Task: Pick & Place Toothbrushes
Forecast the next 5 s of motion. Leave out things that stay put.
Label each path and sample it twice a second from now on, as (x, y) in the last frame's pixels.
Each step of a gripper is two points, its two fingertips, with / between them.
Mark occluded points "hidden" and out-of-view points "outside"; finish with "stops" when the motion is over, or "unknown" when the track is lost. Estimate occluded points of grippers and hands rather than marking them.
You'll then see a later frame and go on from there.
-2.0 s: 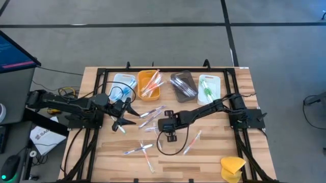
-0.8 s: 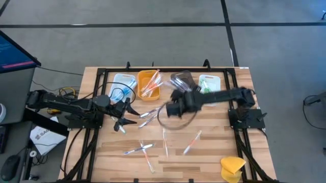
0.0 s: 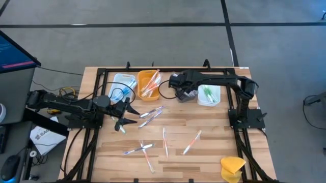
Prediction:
wrapped purple toothbrush: (150, 119) (150, 119) (150, 119) (150, 119) (150, 119) (150, 119) (150, 119) (151, 120) (151, 120) (153, 121) (158, 123)
robot's left gripper: (140, 115)/(137, 122) (140, 115)/(137, 122) (140, 115)/(137, 122) (140, 115)/(137, 122) (139, 115)/(136, 123) (132, 115)/(128, 123) stops
robot's right gripper: (188, 86)/(188, 86) (187, 89)/(188, 89) (187, 90)/(188, 89) (185, 89)/(189, 85) (163, 105)/(164, 99) (151, 113)/(150, 107) (148, 123)/(146, 115) (150, 126)/(148, 119) (151, 124)/(150, 119) (152, 123)/(152, 122) (155, 125)/(155, 125)

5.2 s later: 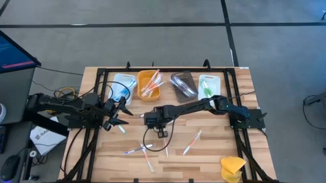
wrapped purple toothbrush: (160, 123) hidden hidden (181, 85) (182, 84) (182, 87) stops
robot's right gripper: (157, 125)/(157, 125) (169, 114)/(169, 114) (181, 91)/(181, 91) (181, 82)/(182, 82) (182, 82)/(182, 82) (181, 87)/(181, 87) (178, 88)/(182, 85) (183, 90)/(187, 86) (184, 123)/(186, 117) (194, 142)/(194, 136) (197, 145)/(195, 141)

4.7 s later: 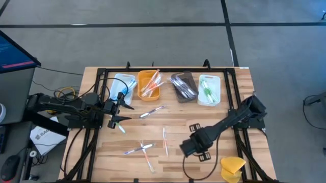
wrapped orange toothbrush: hidden hidden hidden hidden hidden (192, 142) hidden hidden (174, 137) (166, 132) (160, 124)
robot's left gripper: (134, 110)/(132, 118) (134, 110)/(132, 118) (134, 110)/(132, 118) (134, 110)/(132, 118) (134, 110)/(132, 118) (134, 110)/(132, 118) (134, 110)/(132, 118) (137, 115)/(134, 123) (145, 116)/(142, 125) (148, 121)/(146, 129) (152, 117)/(150, 126)
robot's right gripper: (199, 146)/(197, 140) (194, 144)/(193, 140) (193, 144)/(191, 140) (193, 146)/(191, 142) (194, 146)/(192, 142) (193, 145)/(191, 141) (192, 145)/(192, 144) (195, 141)/(195, 141) (183, 139)/(183, 139) (161, 131)/(161, 131) (157, 122)/(157, 122)

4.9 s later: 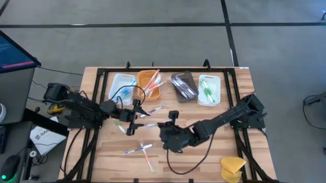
wrapped orange toothbrush: (160, 125) (159, 122) (158, 121) (156, 120) (155, 121) (154, 123) (154, 123) (153, 122) (152, 121) (148, 104) (146, 81)
robot's left gripper: (151, 117)/(149, 125) (154, 118)/(152, 127) (154, 118)/(152, 127) (154, 119)/(152, 128) (154, 121)/(153, 126) (154, 122)/(153, 126) (154, 124)/(154, 124) (154, 123)/(154, 124) (154, 123)/(154, 124) (154, 109)/(154, 110) (151, 81)/(151, 81)
robot's right gripper: (158, 124)/(158, 124) (157, 121)/(157, 121) (156, 120)/(156, 120) (156, 120)/(156, 120) (154, 120)/(154, 120) (153, 123)/(153, 123) (153, 123)/(153, 120) (154, 125)/(154, 122) (161, 128)/(161, 125) (174, 134)/(175, 131) (174, 135)/(175, 132)

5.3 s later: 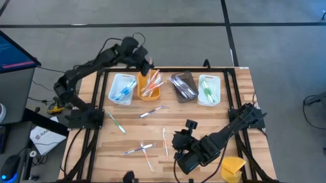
wrapped orange toothbrush: (149, 71) (147, 75) (149, 80) (149, 81) stops
robot's left gripper: (153, 68)/(153, 68) (151, 71)/(151, 71) (152, 76)/(152, 76) (151, 78)/(152, 79) (149, 76)/(151, 78) (138, 73)/(140, 76) (122, 94)/(122, 99) (124, 115)/(122, 119) (124, 127)/(121, 131) (124, 126)/(121, 130) (121, 124)/(118, 129)

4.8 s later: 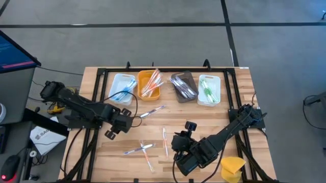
wrapped green toothbrush: hidden hidden hidden hidden hidden hidden hidden hidden (134, 132) (136, 136) (137, 141)
robot's left gripper: (124, 126)/(121, 130) (119, 126)/(117, 130) (119, 126)/(116, 130) (120, 126)/(117, 130) (120, 126)/(118, 130) (119, 126)/(117, 130) (117, 127)/(117, 128) (126, 126)/(126, 126) (142, 135)/(142, 135) (136, 141)/(136, 142) (140, 141)/(139, 142)
robot's right gripper: (174, 135)/(175, 133) (173, 133)/(174, 131) (174, 134)/(174, 131) (174, 134)/(174, 131) (174, 134)/(174, 131) (174, 134)/(174, 131) (173, 134)/(174, 132) (173, 136)/(174, 134) (161, 143)/(162, 139) (151, 144)/(152, 133) (145, 141)/(146, 131)

